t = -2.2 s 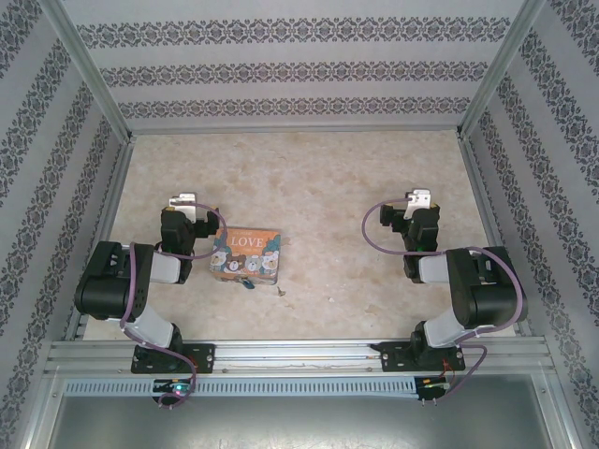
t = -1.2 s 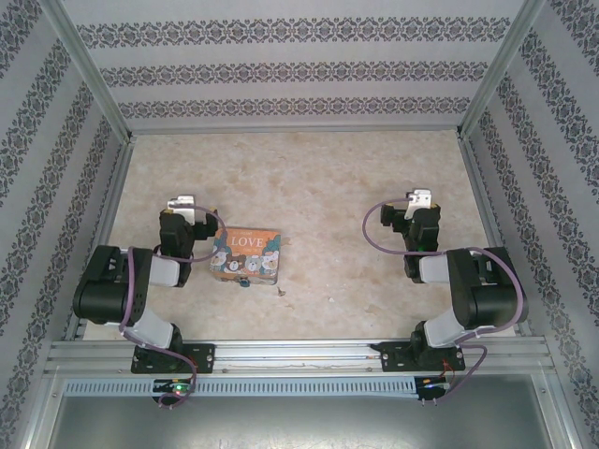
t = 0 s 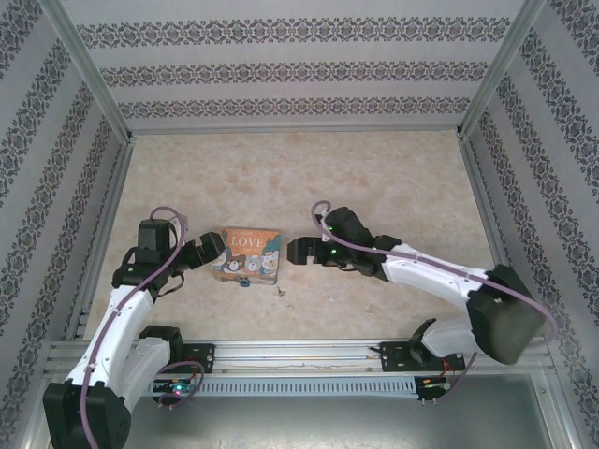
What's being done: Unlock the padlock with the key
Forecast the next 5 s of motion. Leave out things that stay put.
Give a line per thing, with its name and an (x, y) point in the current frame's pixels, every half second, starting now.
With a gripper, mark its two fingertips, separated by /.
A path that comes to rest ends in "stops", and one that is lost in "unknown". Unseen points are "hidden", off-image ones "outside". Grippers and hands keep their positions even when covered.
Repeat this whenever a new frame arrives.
orange LOVE tin box: (245, 255) (252, 249) (258, 242) (268, 230) (279, 216) stops
small blue padlock: (244, 282) (250, 274) (256, 267) (263, 255) (270, 238) (271, 238) (271, 238) hidden hidden hidden hidden
robot's left gripper: (195, 255)/(221, 243) (206, 266)/(229, 253) (218, 258)/(236, 246) (238, 231)/(256, 222) (248, 212)/(267, 203) (224, 202)/(247, 194) (189, 215)/(218, 208) (182, 219)/(212, 211) stops
robot's right gripper: (290, 252)/(317, 253) (262, 263)/(289, 264) (263, 253)/(283, 256) (280, 230)/(298, 236) (287, 222)/(306, 228) (291, 233)/(311, 233) (282, 291)/(297, 282) (279, 296)/(290, 285) (281, 295)/(289, 284) (281, 297)/(288, 288) (283, 291)/(283, 291)

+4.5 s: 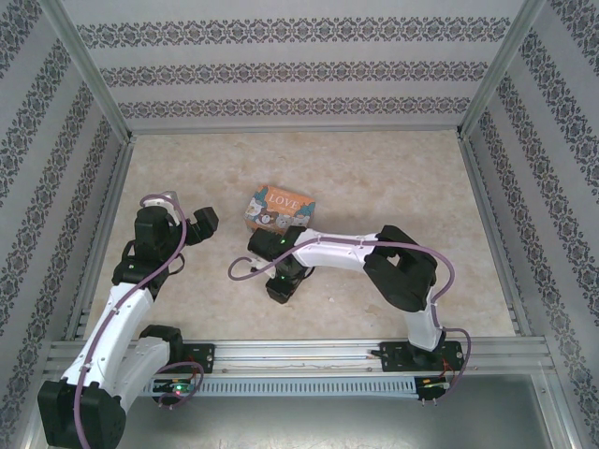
small metal key: hidden hidden (280, 264) hidden hidden (258, 192) stops
robot's left gripper: (181, 223)/(210, 213) (181, 223)/(210, 213) (188, 221)/(214, 211) (219, 210)/(231, 198) (240, 200)/(238, 179) (262, 197)/(255, 176) (262, 191)/(257, 177) (260, 188)/(258, 181) (256, 182)/(256, 182) (253, 179)/(253, 179) (258, 180)/(258, 180)
robot's right gripper: (281, 297)/(288, 287) (283, 291)/(283, 291) (285, 264)/(285, 264) (278, 216)/(278, 216) (272, 198)/(272, 198) (258, 187)/(258, 187) (255, 190)/(255, 190) (258, 189)/(258, 189) (260, 191)/(260, 191) (277, 186)/(285, 184) (265, 198)/(270, 196)

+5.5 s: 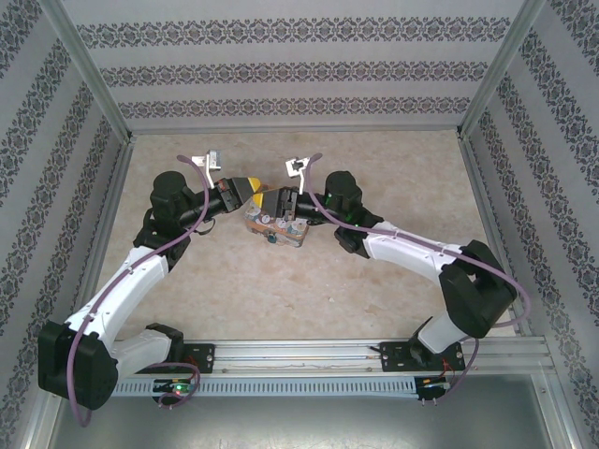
robot's left gripper: (259, 182)/(259, 182) (257, 181)/(257, 181) (230, 177)/(240, 175) (215, 230)/(236, 227) (222, 241)/(242, 237) (242, 245)/(259, 244) (256, 241)/(270, 242) (264, 242)/(274, 243) (267, 239)/(277, 240) (270, 238)/(280, 239) (274, 238)/(283, 239)
robot's right gripper: (254, 198)/(257, 197) (253, 196)/(253, 196) (270, 204)/(270, 204) (289, 218)/(289, 218) stops

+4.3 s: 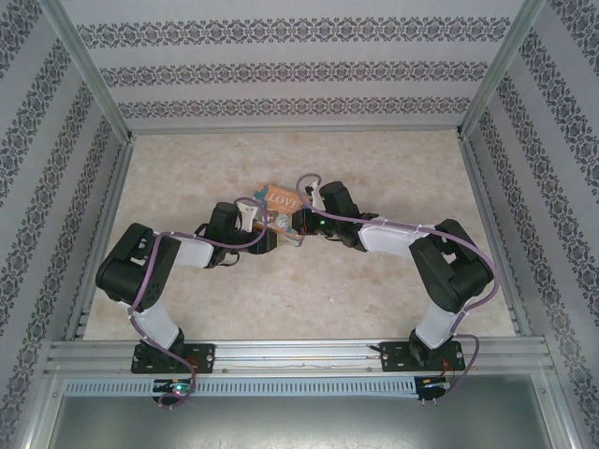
small metal key: hidden hidden hidden hidden hidden (306, 241) (302, 240) (297, 239) (294, 237) (292, 235) (291, 232)
robot's left gripper: (268, 238)/(278, 240) (274, 238)/(283, 240) (274, 237)/(282, 237) (276, 236)/(281, 235) (277, 235)/(282, 234) (281, 232)/(284, 230) stops
robot's right gripper: (293, 221)/(293, 221) (292, 221)/(292, 221) (292, 220)/(292, 220) (293, 220)/(293, 220) (303, 220)/(303, 220) (308, 247)/(308, 247) (302, 244)/(302, 244) (300, 243)/(300, 243) (298, 243)/(298, 243) (294, 239)/(294, 239) (292, 238)/(292, 238)

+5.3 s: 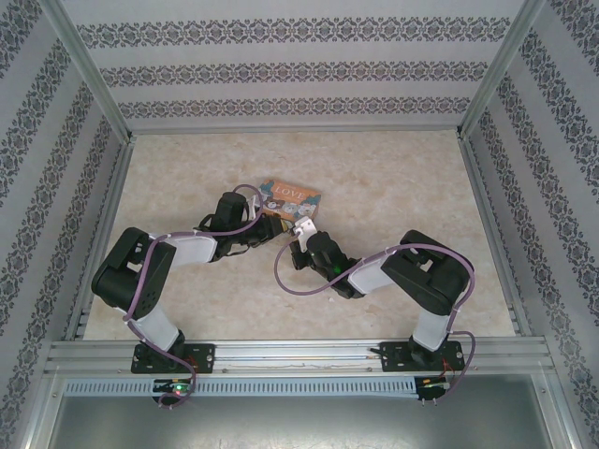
orange LOVE tin box: (287, 206) (287, 206) (287, 206) (286, 204) (283, 203) (282, 201) (280, 200) (279, 198) stops
small metal key: (290, 231) (290, 231) (290, 231) (289, 230) (288, 228) (288, 226) (286, 223) (285, 221) stops
robot's left gripper: (281, 230)/(285, 228) (281, 230)/(284, 229) (281, 230)/(284, 228) (280, 230)/(283, 228) (279, 228)/(282, 226) (279, 228)/(282, 226) (277, 226)/(280, 224) (276, 225)/(279, 223) stops
robot's right gripper: (292, 238)/(292, 238) (294, 238)/(294, 238) (293, 237)/(293, 237) (291, 236)/(291, 236) (289, 232)/(289, 232) (290, 231)/(290, 231) (287, 230)/(287, 230) (286, 229)/(286, 229) stops

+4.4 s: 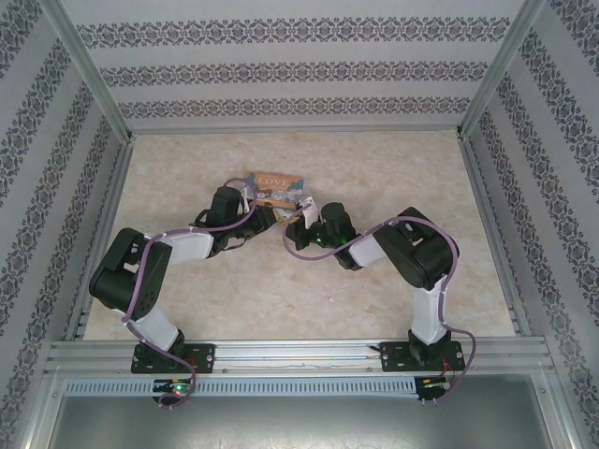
small blue padlock: (279, 216) (280, 216) (281, 215) (281, 215) (281, 214) (281, 214) (277, 219) (273, 224) (269, 229) stops
small metal key: (283, 218) (285, 217) (287, 216) (285, 216) (285, 216) (285, 216) (282, 222) (278, 229) (274, 235) stops
robot's left gripper: (274, 221)/(277, 219) (274, 222)/(278, 220) (275, 221)/(278, 219) (276, 220)/(279, 219) (276, 220)/(279, 218) (277, 220)/(280, 218) (274, 218)/(278, 216) (269, 234)/(279, 228) (246, 235)/(256, 227) (252, 239)/(259, 230) (258, 238)/(262, 228)
robot's right gripper: (282, 224)/(282, 224) (284, 225)/(284, 225) (284, 225)/(284, 225) (284, 224)/(284, 224) (283, 222)/(283, 222) (284, 222)/(284, 222) (280, 220)/(280, 220) (278, 234)/(278, 234) (275, 237)/(275, 237) stops

